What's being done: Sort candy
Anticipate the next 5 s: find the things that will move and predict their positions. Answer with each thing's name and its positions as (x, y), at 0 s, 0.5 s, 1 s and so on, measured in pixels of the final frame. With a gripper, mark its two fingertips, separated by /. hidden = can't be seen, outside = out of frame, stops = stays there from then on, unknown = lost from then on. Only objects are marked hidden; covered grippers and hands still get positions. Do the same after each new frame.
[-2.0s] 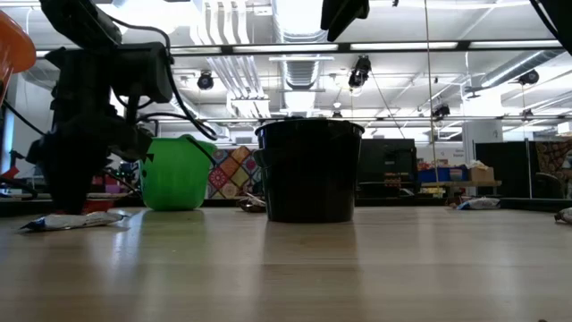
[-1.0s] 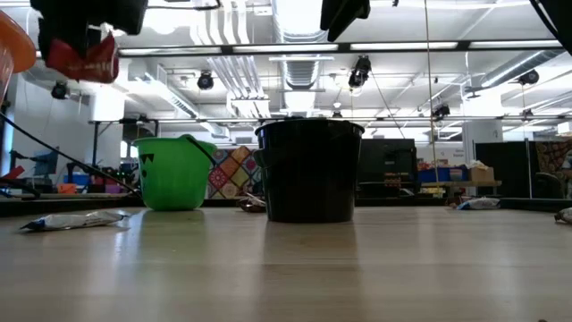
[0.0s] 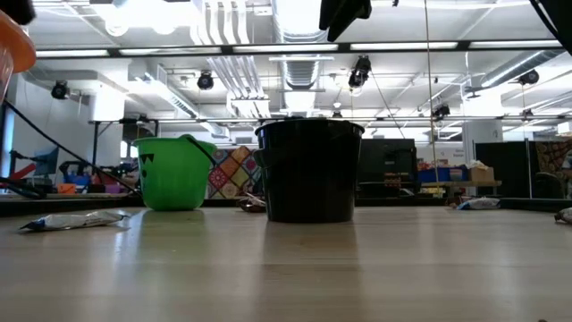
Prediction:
orange bucket: (11, 55) (11, 55) (11, 55) (13, 72) (18, 112) stops
robot's left gripper: outside outside outside outside outside (90, 48)/(90, 48) (147, 79)/(147, 79) (166, 88)/(166, 88) stops
robot's right gripper: (324, 30)/(331, 41) (325, 30)/(330, 41) (325, 30)/(329, 40) (326, 31)/(331, 41) (326, 44)/(334, 51) (335, 70)/(344, 74) (357, 119)/(368, 115) (288, 104)/(301, 111) (259, 133)/(274, 142) (254, 156)/(268, 163) (260, 166)/(275, 172)

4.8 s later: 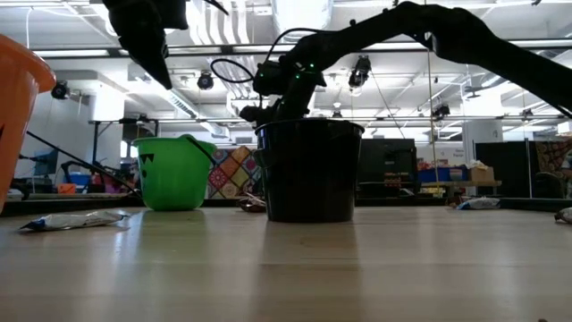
red Skittles packet: (262, 204) (262, 204) (262, 204) (262, 204) (262, 201) hidden hidden hidden hidden (253, 96) (231, 70)
robot's left gripper: (169, 88)/(169, 88) (170, 88)/(170, 88) (171, 88)/(171, 88) (172, 87)/(172, 87) (173, 86)/(173, 86) (172, 86)/(172, 86) (172, 87)/(172, 87) (172, 87)/(172, 87) (183, 63)/(183, 61) (182, 61)/(184, 56) (200, 45)/(203, 34)
robot's right gripper: (259, 164)/(273, 170) (265, 178)/(280, 184) (260, 187)/(275, 193) (261, 194)/(276, 201) (262, 205)/(277, 211) (268, 202)/(268, 202) (272, 199)/(272, 199) (274, 173)/(274, 173) (269, 135)/(269, 135) (255, 98)/(255, 98) (235, 70)/(235, 70)

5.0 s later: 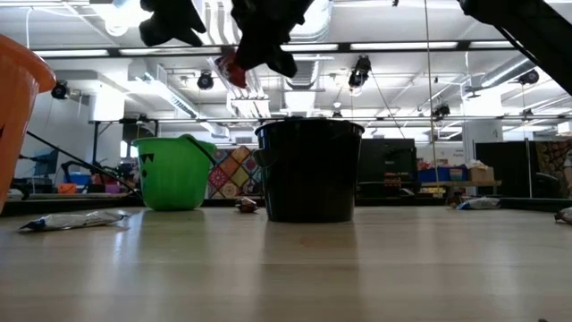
red Skittles packet: (231, 70) (226, 43) (228, 43) (230, 42) (226, 38) (223, 26) (221, 19) (220, 18) (217, 18) (195, 21) hidden
robot's left gripper: (200, 45)/(203, 34) (204, 44)/(209, 32) (216, 44)/(223, 30) (217, 37)/(225, 21) (230, 36)/(237, 21) (237, 24)/(237, 23) (235, 18)/(235, 18) (231, 15)/(231, 15) (228, 18)/(228, 18) (211, 21)/(211, 21) outside
robot's right gripper: (235, 70)/(235, 70) (231, 46)/(231, 46) (231, 41)/(231, 41) (234, 44)/(234, 44) (228, 38)/(228, 38) (227, 20)/(227, 20) (226, 19)/(226, 19) (223, 14)/(224, 16) (220, 5)/(226, 18) outside/(242, 2) (266, 26)/(273, 36)

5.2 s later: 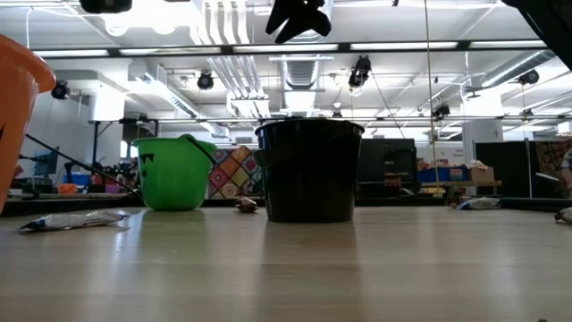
robot's left gripper: outside outside outside outside outside outside (48, 2)/outside outside outside stops
robot's right gripper: (269, 33)/(277, 42) (279, 42)/(286, 50) (284, 45)/(291, 53) (288, 47)/(295, 54) (289, 48)/(295, 55) (298, 49)/(304, 56) (306, 50)/(313, 57) (318, 60)/(328, 65) (326, 64)/(338, 68) (325, 54)/(338, 59) (329, 30)/(344, 38)

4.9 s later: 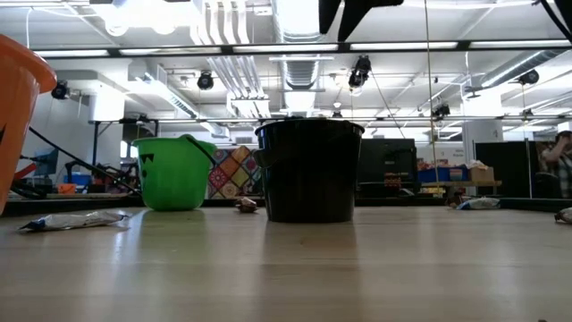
robot's right gripper: (326, 36)/(341, 43) (362, 40)/(382, 47) (441, 124)/(462, 116) (507, 140)/(536, 127) (554, 138)/outside outside outside outside outside outside outside

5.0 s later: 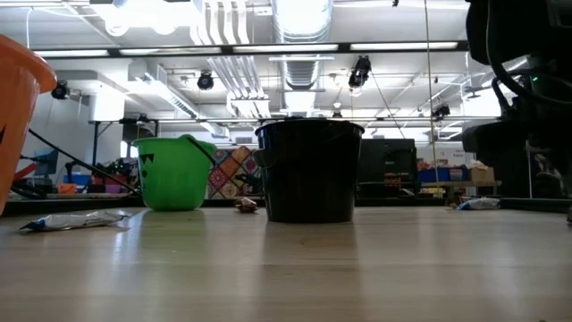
brown candy bar: (570, 216) (527, 171) (482, 126) (433, 95) (375, 85) (338, 80) (325, 79) hidden hidden hidden hidden
robot's right gripper: outside outside (506, 140)/(506, 140) (423, 90)/(423, 90) (372, 83)/(372, 83) (324, 77)/(324, 77) (314, 74)/(314, 74) (302, 101)/(303, 101) (294, 97)/(309, 105) (271, 79)/(287, 89) (266, 70)/(279, 80)

